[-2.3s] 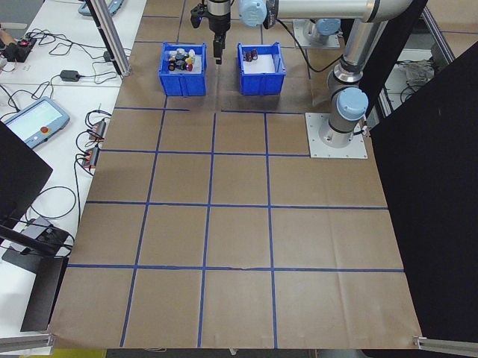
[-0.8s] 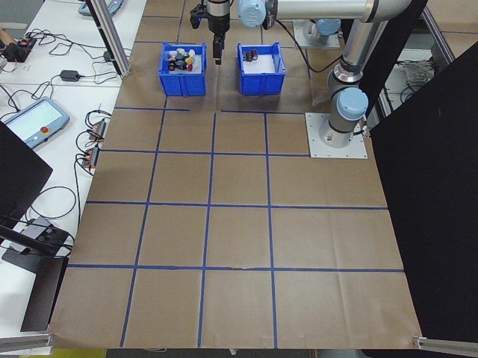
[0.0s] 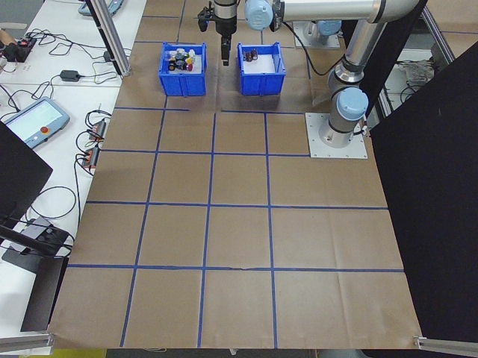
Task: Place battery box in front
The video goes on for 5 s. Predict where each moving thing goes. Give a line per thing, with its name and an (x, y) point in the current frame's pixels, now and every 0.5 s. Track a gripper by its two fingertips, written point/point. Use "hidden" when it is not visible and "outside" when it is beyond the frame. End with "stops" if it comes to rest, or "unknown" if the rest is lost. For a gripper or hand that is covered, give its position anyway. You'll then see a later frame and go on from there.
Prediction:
blue bin with batteries: (261, 69) (261, 69) (261, 69) (261, 69) (261, 69) (261, 69) (262, 68) (263, 66) (260, 66) (248, 69) (236, 72)
blue bin with colorful buttons: (183, 69) (183, 69) (183, 69) (183, 69) (183, 69) (183, 69) (182, 70) (180, 70) (179, 60) (178, 34) (178, 8)
left gripper: outside outside (192, 16)/(212, 21) (193, 29)/(214, 31) (193, 46)/(214, 46) (190, 56)/(210, 56) (188, 62)/(206, 62) (192, 59)/(200, 59) (193, 57)/(197, 57) outside outside
right gripper: (226, 66)/(226, 57) (243, 60)/(251, 57) (260, 55)/(276, 57) (270, 54)/(290, 58) (273, 58)/(293, 61) (274, 62)/(292, 64) (275, 64)/(291, 65) (278, 62)/(286, 63) (276, 62)/(280, 63) (266, 64)/(270, 64) (256, 66)/(260, 66)

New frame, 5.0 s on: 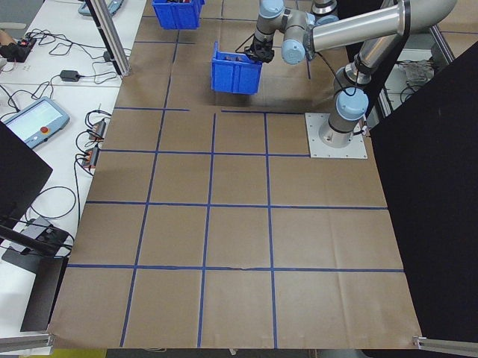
blue bin with batteries: (236, 72) (222, 70) (209, 65) (196, 61) (183, 56) (183, 60) (184, 65) stops
blue bin with colorful buttons: (178, 7) (189, 3) (199, 4) (209, 6) (220, 8) (223, 11) (225, 14) (230, 19) (237, 25) (243, 31) (246, 40)
right gripper: (256, 66)/(260, 66) (242, 66)/(246, 67) (228, 65)/(232, 66) (214, 64)/(218, 66) (200, 63)/(203, 65) (194, 63)/(203, 66) (188, 63)/(204, 66) (195, 65)/(208, 64) (206, 66)/(212, 61) (216, 68)/(217, 58) (222, 65)/(222, 56)

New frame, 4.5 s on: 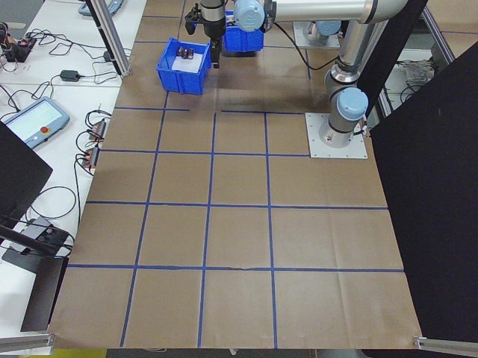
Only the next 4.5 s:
blue bin with colorful buttons: (243, 31) (246, 40) (250, 49) (250, 54) (251, 59) stops
left gripper: (259, 21)/(263, 21) (262, 30)/(266, 30) (264, 38)/(268, 39) (262, 42)/(270, 43) (259, 46)/(272, 48) (255, 42)/(271, 45) (250, 31)/(268, 34) outside outside outside
right gripper: (216, 68)/(217, 58) (222, 65)/(222, 56) (227, 63)/(227, 54) (230, 65)/(231, 56) (233, 67)/(234, 57) stops

